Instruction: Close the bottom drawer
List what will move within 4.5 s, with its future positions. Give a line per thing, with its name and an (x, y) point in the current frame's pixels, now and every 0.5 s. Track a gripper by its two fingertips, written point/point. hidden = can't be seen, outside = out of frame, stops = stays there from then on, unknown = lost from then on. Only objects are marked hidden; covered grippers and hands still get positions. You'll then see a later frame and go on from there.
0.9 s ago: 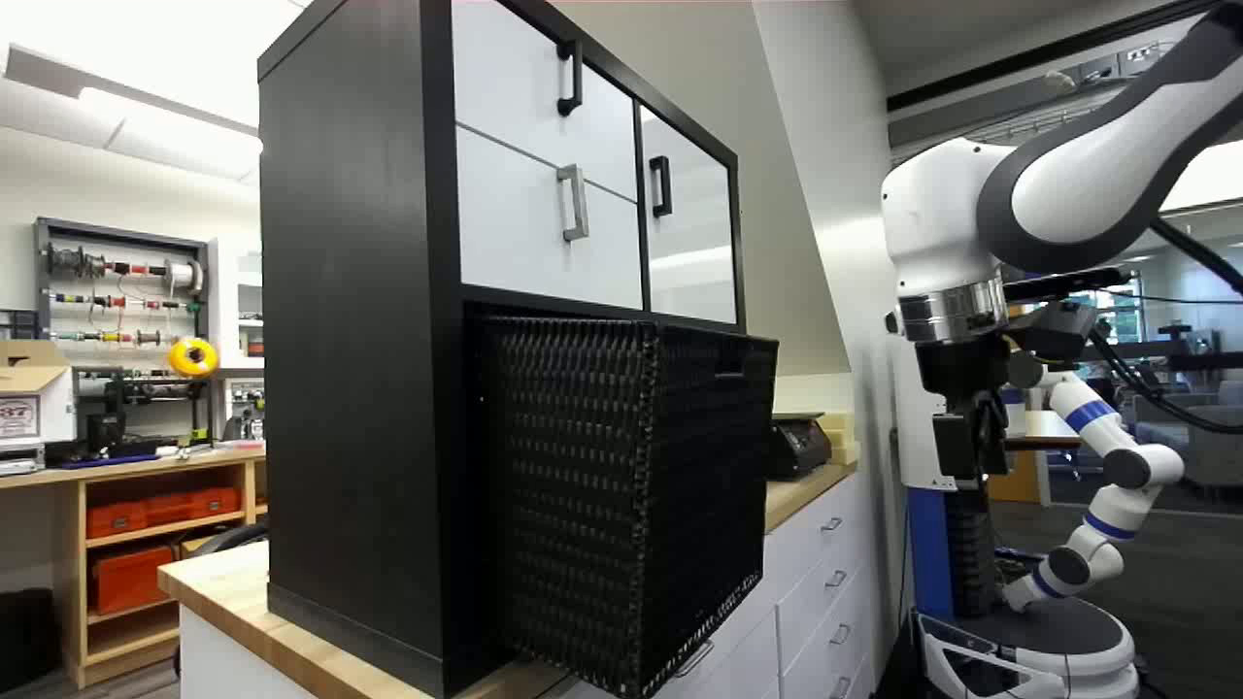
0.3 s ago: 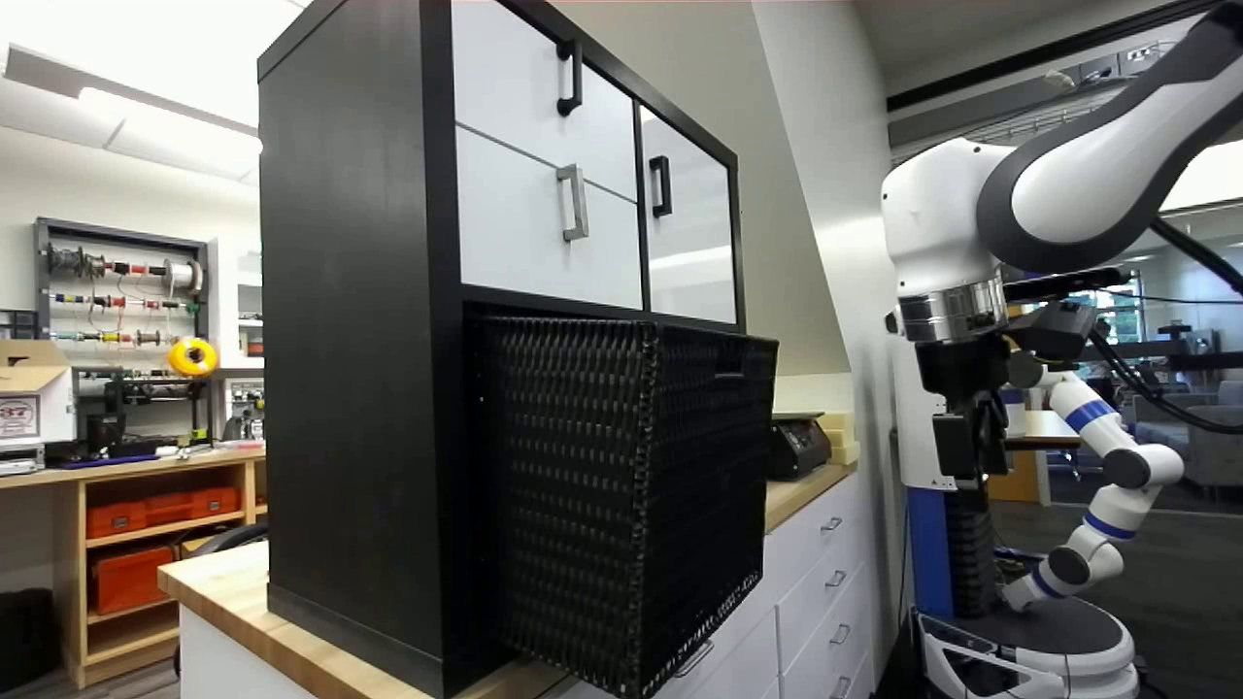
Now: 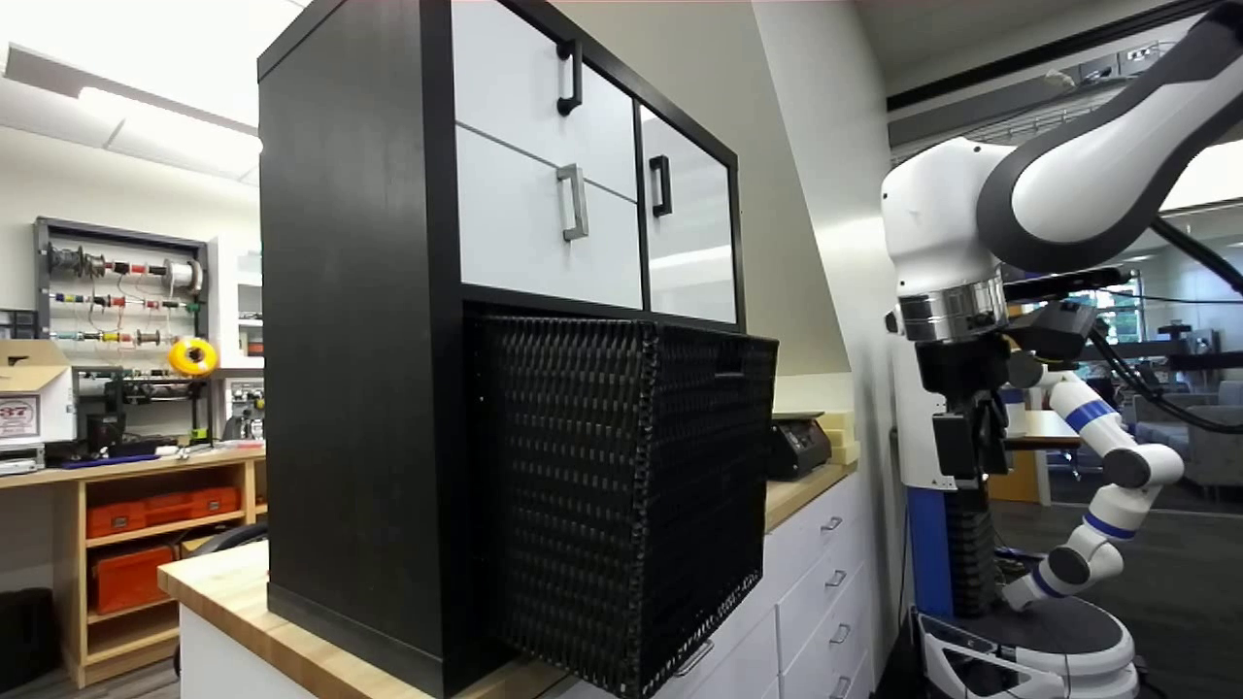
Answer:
black woven basket drawer: (614, 485) (614, 485) (614, 485) (614, 485) (614, 485) (598, 478) (583, 471) (568, 464) stops
black robot gripper: (965, 487)/(998, 474) (965, 487)/(998, 474) (965, 487)/(998, 474) (918, 491)/(958, 477) (792, 491)/(843, 468) (729, 475)/(782, 456) (666, 458)/(722, 445) (609, 448)/(670, 440) (587, 445)/(649, 443) (598, 477)/(660, 465)

